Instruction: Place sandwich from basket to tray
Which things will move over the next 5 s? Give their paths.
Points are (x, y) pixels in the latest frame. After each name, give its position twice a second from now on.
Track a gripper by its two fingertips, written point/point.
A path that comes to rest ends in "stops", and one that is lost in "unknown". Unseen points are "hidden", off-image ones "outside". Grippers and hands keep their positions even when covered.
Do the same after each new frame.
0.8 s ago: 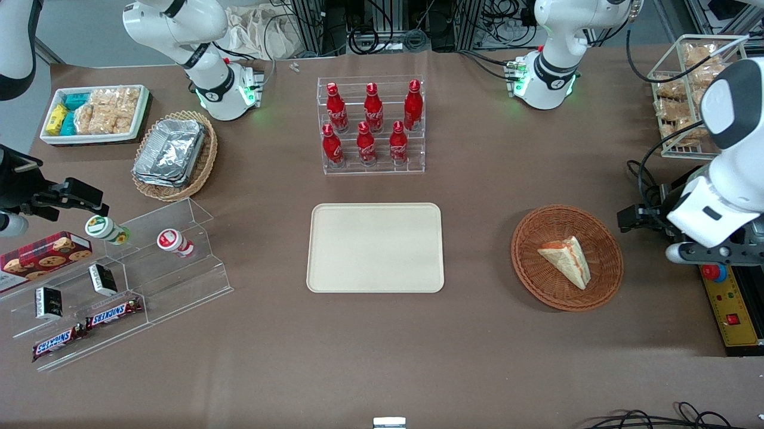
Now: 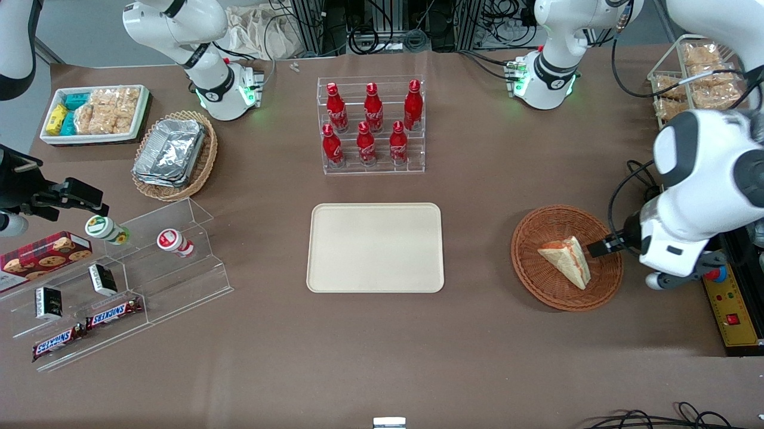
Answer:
triangular sandwich: (567, 260) (567, 260) (567, 260) (567, 260) (566, 264) (586, 263) (572, 248) (530, 236) hidden hidden hidden
gripper: (596, 257)/(631, 241) (574, 259)/(600, 239) (568, 258)/(591, 236) (567, 264)/(586, 241) (565, 270)/(574, 257) (587, 271)/(591, 264) (593, 245)/(599, 238) (483, 241)/(491, 239) (429, 239)/(436, 238) (419, 244)/(425, 244) (413, 247)/(432, 246)

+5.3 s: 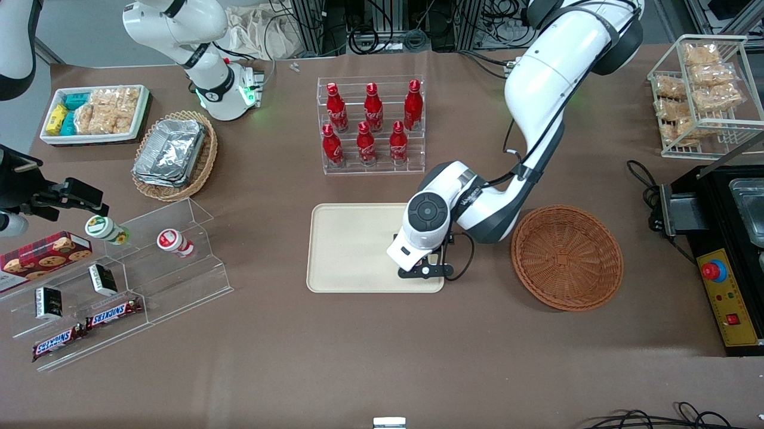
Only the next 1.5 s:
gripper: (406, 250)/(439, 248) (468, 255)/(507, 245) (537, 251)/(578, 238) (583, 226)/(627, 220)

